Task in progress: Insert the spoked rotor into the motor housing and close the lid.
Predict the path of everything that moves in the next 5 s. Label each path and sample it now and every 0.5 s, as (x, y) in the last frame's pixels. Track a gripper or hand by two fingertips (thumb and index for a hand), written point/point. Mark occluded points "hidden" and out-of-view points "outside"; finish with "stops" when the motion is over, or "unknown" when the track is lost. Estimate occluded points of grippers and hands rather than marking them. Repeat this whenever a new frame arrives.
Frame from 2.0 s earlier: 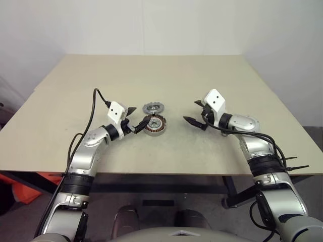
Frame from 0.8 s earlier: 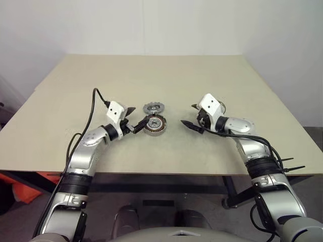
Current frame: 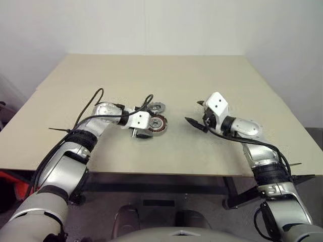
motor housing with copper coils: (156, 125) (159, 125) (161, 125) (162, 125) (160, 124) (159, 123) (167, 118) (181, 127) (185, 131) stops
grey motor lid: (155, 108) (158, 108) (160, 108) (161, 108) (159, 107) (154, 107) (161, 105) (176, 110) (182, 113) (184, 114) (185, 114)
left gripper: (153, 136)/(151, 111) (143, 138)/(148, 114) (149, 134)/(153, 115) (148, 137)/(155, 118) (151, 130)/(156, 122) (150, 129)/(155, 121) (158, 124)/(163, 116) (172, 132)/(177, 124) (174, 127)/(177, 119) (170, 113)/(169, 104) (161, 103)/(154, 97)
right gripper: (185, 117)/(196, 102) (191, 119)/(205, 105) (193, 119)/(208, 106) (193, 118)/(209, 105) (194, 117)/(211, 105) (195, 116)/(212, 105) (196, 115)/(214, 103) (201, 116)/(220, 105) (209, 117)/(228, 106) (218, 118)/(238, 107) (232, 122)/(254, 115)

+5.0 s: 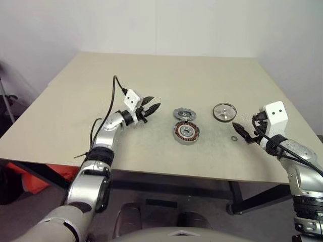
small metal washer: (234, 138) (233, 138) (233, 138) (231, 137) (219, 133) (183, 122) (182, 131) stops
left gripper: (161, 103)/(154, 97) (163, 107)/(155, 102) (154, 122)/(148, 115) (157, 122)/(152, 115) (158, 122)/(153, 115) (159, 122)/(153, 115) (156, 122)/(151, 114) (156, 122)/(150, 114) stops
right gripper: (232, 122)/(254, 115) (225, 135)/(245, 127) (221, 139)/(239, 131) (227, 138)/(236, 136) (216, 134)/(221, 132) (181, 123)/(185, 120) (179, 132)/(184, 128) (177, 134)/(186, 126) (176, 129)/(185, 120) (179, 125)/(182, 123) (179, 125)/(182, 122)

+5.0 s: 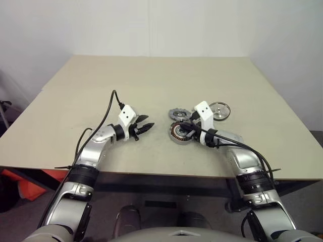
spoked rotor: (219, 111) (218, 111) (216, 110) (215, 110) (214, 109) (212, 105) (194, 99) (183, 119) (179, 126) stops
left gripper: (155, 123)/(149, 116) (155, 124)/(149, 117) (155, 125)/(150, 118) (155, 127)/(149, 119) (154, 128)/(148, 120) (153, 128)/(148, 121) (153, 129)/(147, 122) (152, 132)/(147, 124) (151, 133)/(146, 126) stops
right gripper: (179, 125)/(182, 122) (209, 111)/(213, 109) (217, 113)/(220, 110) (217, 116)/(219, 113) (212, 114)/(213, 111) (212, 110)/(213, 106) (199, 104)/(199, 101) (190, 124)/(190, 120) (185, 127)/(184, 123) (189, 126)/(188, 123) (193, 124)/(193, 121)

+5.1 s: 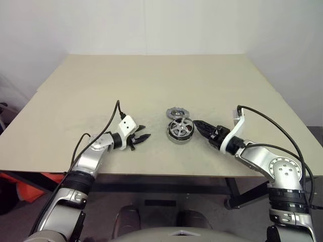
motor housing with copper coils: (180, 133) (180, 133) (180, 133) (179, 132) (179, 132) (179, 132) (179, 132) (178, 132) (179, 132) (179, 130) (178, 126)
right gripper: (194, 124)/(193, 120) (199, 121)/(199, 119) (197, 116)/(200, 114) (191, 110)/(193, 107) (179, 122)/(182, 119) (179, 124)/(182, 122) (181, 128)/(184, 124) (195, 130)/(194, 125) (194, 134)/(190, 127) (190, 134)/(187, 130) (188, 134)/(185, 130)
human hand: outside outside outside outside outside outside outside outside (294, 95)/(288, 98) (285, 89)/(281, 91) (308, 88)/(306, 90)

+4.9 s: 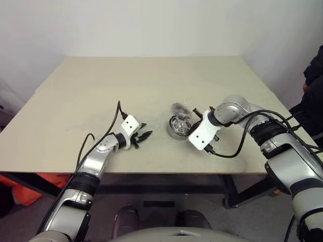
motor housing with copper coils: (179, 128) (175, 120) (166, 119) (160, 121) (156, 123) (159, 125) (184, 129) (206, 134) stops
grey motor lid: (181, 110) (185, 110) hidden hidden hidden (176, 123) hidden hidden hidden hidden (220, 124)
spoked rotor: (180, 126) (176, 118) (169, 117) (162, 119) (156, 121) (159, 123) (185, 127) (207, 132) stops
left gripper: (153, 131)/(147, 124) (152, 131)/(146, 124) (140, 131)/(134, 125) (134, 132)/(126, 126) (131, 130)/(123, 124) (130, 129)/(123, 123) (131, 128)/(124, 123) (133, 128)/(125, 123) (135, 128)/(128, 122) (138, 127)/(131, 121) (138, 128)/(131, 122)
right gripper: (189, 136)/(186, 132) (181, 127)/(180, 122) (169, 127)/(170, 120) (160, 129)/(164, 121) (156, 130)/(161, 120) (152, 129)/(159, 116) (152, 130)/(159, 115) (151, 128)/(158, 110) (183, 134)/(180, 115) (215, 141)/(202, 120) (219, 136)/(213, 128)
human hand: (306, 90)/(304, 92) (317, 82)/(315, 84) (318, 85)/(316, 88) (289, 84)/(286, 86) (240, 81)/(235, 82) (188, 85)/(182, 86) outside outside outside outside outside

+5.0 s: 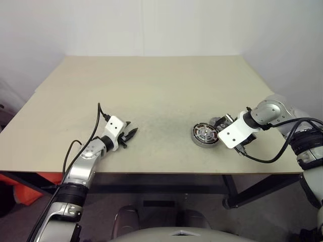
motor housing with copper coils: (205, 135) (206, 136) (205, 135) (205, 135) (203, 135) (199, 126) (185, 120) (170, 122) (162, 122) (157, 123) (155, 124)
grey motor lid: (220, 124) (221, 124) (220, 124) (220, 124) (219, 124) (227, 142) (209, 137) (199, 132) hidden hidden hidden
spoked rotor: (206, 133) (206, 134) (206, 133) (205, 133) (204, 133) (201, 124) (187, 118) (172, 119) (163, 119) (158, 121) (155, 122)
left gripper: (138, 128)/(131, 122) (137, 129)/(131, 123) (137, 129)/(130, 124) (137, 130)/(130, 124) (137, 130)/(130, 125) (137, 130)/(130, 124) (137, 130)/(130, 124) (133, 131)/(126, 126) stops
right gripper: (219, 136)/(213, 128) (215, 137)/(210, 134) (216, 137)/(211, 134) (216, 138)/(212, 134) (216, 137)/(212, 133) (209, 134)/(205, 130) (192, 128)/(190, 124) (180, 130)/(176, 127) (173, 129)/(170, 125) (169, 131)/(164, 124) (166, 133)/(154, 113)

